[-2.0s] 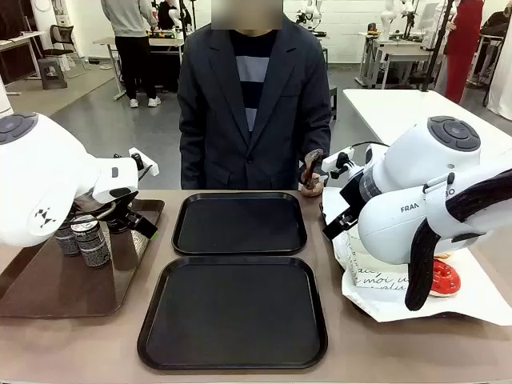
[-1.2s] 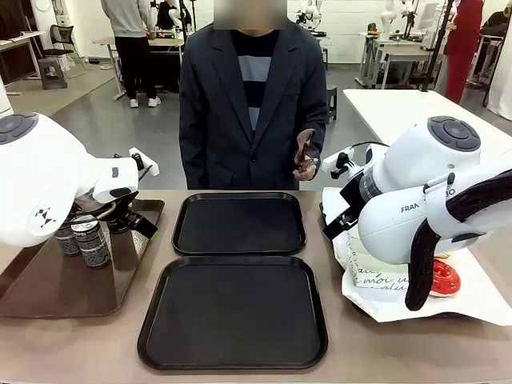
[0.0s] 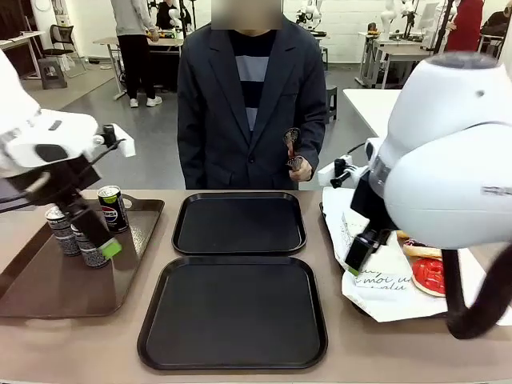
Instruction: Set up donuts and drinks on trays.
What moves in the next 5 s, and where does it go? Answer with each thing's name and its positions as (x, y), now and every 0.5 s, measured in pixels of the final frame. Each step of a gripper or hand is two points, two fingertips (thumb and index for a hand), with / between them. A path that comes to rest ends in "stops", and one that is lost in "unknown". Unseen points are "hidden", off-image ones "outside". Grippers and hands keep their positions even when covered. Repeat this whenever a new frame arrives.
metal tongs: (294, 151) (291, 152) (291, 155) (292, 157) (291, 158) (326, 157) (362, 155) (424, 178) (435, 186) (421, 173) (398, 172)
chocolate-glazed donut: hidden hidden (407, 218) (407, 218) (407, 218) (407, 218) (407, 218) (407, 218) (405, 217) (404, 192) (404, 180)
hand on the left: outside outside outside outside outside outside outside outside outside (253, 166)/(254, 174) (309, 188)/(311, 194)
hand on the right: (290, 156)/(293, 167) (289, 158)/(291, 168) (291, 160)/(290, 170) (294, 161)/(293, 172) (294, 162)/(292, 172) (326, 155)/(332, 169) (358, 149)/(373, 166) (419, 165)/(439, 174) (432, 174)/(452, 180) (415, 167)/(432, 174) (387, 169)/(399, 172)
robot's left gripper: (112, 254)/(92, 228) (105, 255)/(85, 229) (71, 158)/(57, 176) outside outside outside outside outside outside outside (69, 158)/(18, 166)
robot's right gripper: (382, 246)/(356, 274) (394, 245)/(367, 274) (455, 225)/(449, 223) (506, 268)/outside outside outside stops

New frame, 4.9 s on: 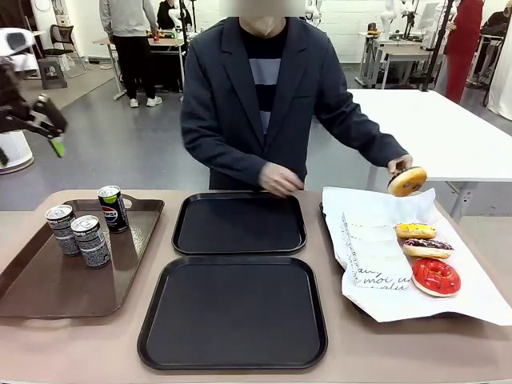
metal tongs: (402, 172) (382, 170) (354, 158) (296, 160) (302, 153) (308, 147) (314, 140) (310, 139) (296, 135) (292, 139) (290, 145)
chocolate-glazed donut: (407, 182) (389, 173) (354, 162) (270, 153) (270, 172) (270, 191) (270, 210) (272, 225) stops
white paper box with script: (365, 222) (365, 222) (265, 189) (229, 186) (242, 198) (255, 210) (269, 222) (274, 234) stops
hand on the left: (301, 183)/(302, 189) (340, 210)/(345, 214) (254, 174)/(250, 190) (219, 168)/(214, 180) (229, 181)/(228, 193) (239, 193)/(241, 206) (250, 206)/(254, 219) (234, 178)/(231, 187) outside outside outside
hand on the right: (391, 170)/(403, 172) (369, 166)/(380, 170) (346, 158)/(357, 164) (302, 154)/(307, 165) (303, 150)/(308, 162) (303, 146)/(309, 158) (304, 142)/(310, 155) (300, 141)/(307, 154) (284, 141)/(290, 155) (287, 146)/(292, 159) (294, 151)/(299, 164)
robot's left gripper: (56, 155)/(4, 164) (99, 180)/(54, 186) (102, 185)/(58, 191) (99, 192)/(54, 194) (106, 208)/(64, 206) (115, 217)/(74, 219) (116, 221)/(76, 223) (114, 228)/(74, 231) (111, 233)/(70, 236) (106, 240)/(75, 241) (101, 240)/(82, 241)

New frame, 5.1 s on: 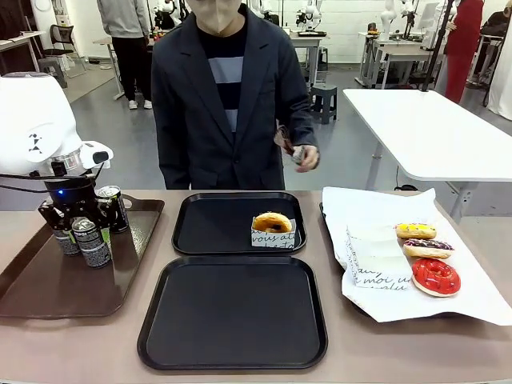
metal tongs: (290, 146) (382, 163) (439, 189) (447, 197) (424, 182) (383, 164) (371, 158) (344, 155) (307, 144) (286, 136) (286, 122)
yellow-glazed donut: (415, 231) (415, 231) (415, 231) (413, 228) (400, 204) (378, 161) (366, 151) (332, 144) (280, 133) (250, 143) (242, 153)
white paper box with script: (371, 238) (371, 238) (371, 238) (371, 238) (371, 238) (368, 233) (350, 207) (274, 181) (235, 168) (241, 163) (242, 166)
dark can with white print: (92, 242) (78, 226) (47, 213) (52, 212) (101, 191) (171, 168) (201, 179) (160, 220) (86, 271) (83, 269) (100, 236)
hand on the left: outside outside outside (210, 185)/(205, 192) (246, 168)/(246, 180) (318, 189)/(321, 198) (321, 190)/(320, 198) (259, 174)/(253, 184) (221, 156)/(217, 168) (226, 150)/(227, 164) (224, 155)/(225, 168)
hand on the right: (296, 152)/(301, 165) (384, 156)/(401, 165) (442, 172)/(457, 184) (450, 181)/(463, 195) (424, 170)/(438, 177) (380, 164)/(393, 173) (367, 163)/(376, 169) (348, 157)/(353, 166) (317, 143)/(320, 153) (297, 132)/(302, 139) (300, 128)/(301, 139)
robot's left gripper: (95, 241)/(89, 241) (89, 222)/(62, 223) (59, 213)/(28, 216) (60, 212)/(30, 215) (116, 190)/(89, 185) (188, 168)/(167, 162) (223, 180)/(204, 174) (194, 213)/(174, 205) (89, 284)/(69, 266) (97, 272)/(76, 256) (111, 243)/(89, 230)

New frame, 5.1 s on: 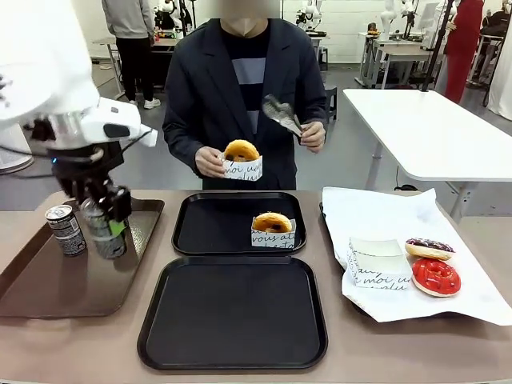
metal tongs: (286, 119) (300, 123) (314, 127) (310, 126) (294, 123) (289, 125) (298, 132) (307, 140) (395, 166) (458, 202) (464, 217)
yellow-glazed donut: (241, 155) (258, 225) (275, 295) (282, 323) stops
white paper box with script: (242, 166) (259, 235) (277, 304) (284, 332) stops
dark can with white print: (104, 229) (97, 247) (91, 265) (106, 251) (136, 216) (161, 199) (180, 210) (199, 220) stops
hand on the left: (223, 156)/(224, 169) (239, 217)/(234, 236) (254, 278)/(244, 303) outside outside outside outside outside outside outside outside
hand on the right: (302, 128)/(302, 139) (305, 130)/(310, 141) (309, 131)/(318, 143) (302, 132)/(311, 144) (289, 133)/(296, 145) (285, 135)/(291, 148) (297, 142)/(303, 154) (309, 149)/(314, 160) (401, 158)/(417, 167) (460, 183)/(480, 195) (465, 196)/(484, 213)
robot's left gripper: (118, 231)/(96, 219) (171, 184)/(151, 180) (136, 236)/(116, 227) (98, 273)/(78, 257) (127, 236)/(107, 224) (195, 179)/(176, 175) (212, 199)/(194, 193) (213, 221)/(189, 214) (214, 215)/(186, 205) (206, 209)/(175, 195) (196, 215)/(162, 202)

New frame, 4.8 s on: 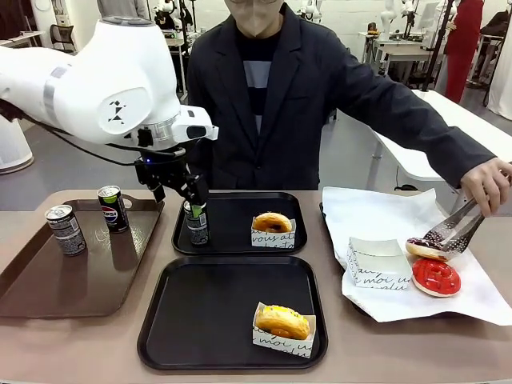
metal tongs: (466, 218) (462, 216) (442, 202) (380, 176) (357, 165) (350, 160) (351, 155) (334, 145) (304, 140) (283, 141) (278, 140)
purple donut with white sprinkles: (430, 249) (428, 248) (416, 232) (378, 182) (366, 159) (362, 149) (364, 141) (335, 128) (290, 125) (253, 143) (239, 152)
white paper box with script: (375, 254) (375, 254) (375, 254) (375, 254) (375, 254) (375, 254) (369, 230) (291, 189) (227, 163) (235, 164) (240, 164)
hand on the left: outside outside outside outside (282, 162)/(283, 169) (336, 213)/(343, 222) (352, 208)/(351, 222) (276, 173)/(275, 187) (211, 148)/(213, 162) (219, 148)/(221, 162) (223, 149)/(225, 161)
hand on the right: (466, 198)/(486, 215) (464, 193)/(482, 210) (438, 190)/(457, 197) (371, 168)/(386, 176) (349, 160)/(358, 170) (342, 155)/(349, 166) (343, 151)/(349, 162) (329, 146)/(334, 157) (307, 142)/(311, 153) (293, 135)/(296, 145) (288, 135)/(292, 143)
robot's left gripper: (197, 214)/(164, 201) (198, 215)/(165, 201) (178, 202)/(143, 192) (119, 199)/(82, 201) (120, 199)/(82, 202) (126, 188)/(89, 193) (127, 181)/(91, 186) (133, 190)/(97, 194) (132, 195)/(98, 196) (135, 203)/(101, 204) (132, 206)/(98, 207)

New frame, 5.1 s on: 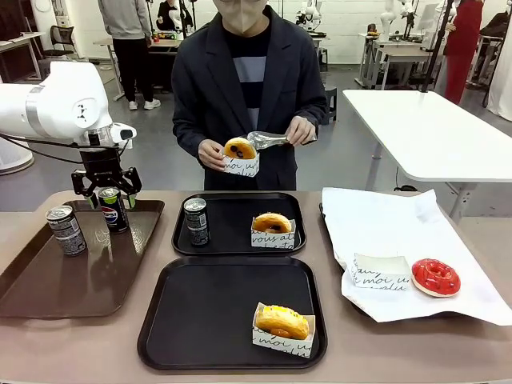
metal tongs: (278, 140) (297, 139) (309, 141) (319, 145) (326, 147) (316, 147) (301, 148) (299, 150) (340, 178) (380, 205) (421, 233)
purple donut with white sprinkles: (239, 153) (236, 149) (251, 185) (271, 231) (279, 279) stops
white paper box with script: (240, 163) (237, 160) (253, 197) (275, 244) (282, 290) stops
black and lime Pepsi can: (114, 210) (114, 210) (104, 218) (90, 229) (83, 234) (86, 237) (98, 238) (146, 222) (170, 225) (194, 229) (218, 232)
hand on the left: (223, 149)/(225, 161) (220, 147)/(220, 158) (234, 181)/(234, 197) (253, 223)/(253, 247) (262, 268)/(259, 291) (242, 165)/(245, 176) outside outside outside outside outside
hand on the right: (288, 135)/(292, 143) (293, 143)/(297, 157) (302, 146)/(306, 159) (311, 147)/(317, 160) (318, 147)/(325, 160) (308, 150)/(314, 162) (292, 147)/(298, 161) (291, 147)/(293, 161) (326, 167)/(334, 179) (361, 188)/(375, 197) (395, 208)/(416, 214)
robot's left gripper: (131, 206)/(97, 207) (122, 210)/(111, 211) (124, 211)/(103, 211) (104, 229)/(79, 227) (99, 232)/(71, 233) (101, 235)/(73, 235) (114, 237)/(87, 234) (162, 227)/(138, 215) (210, 220)/(188, 209) (230, 237)/(210, 226) (230, 237)/(210, 226)

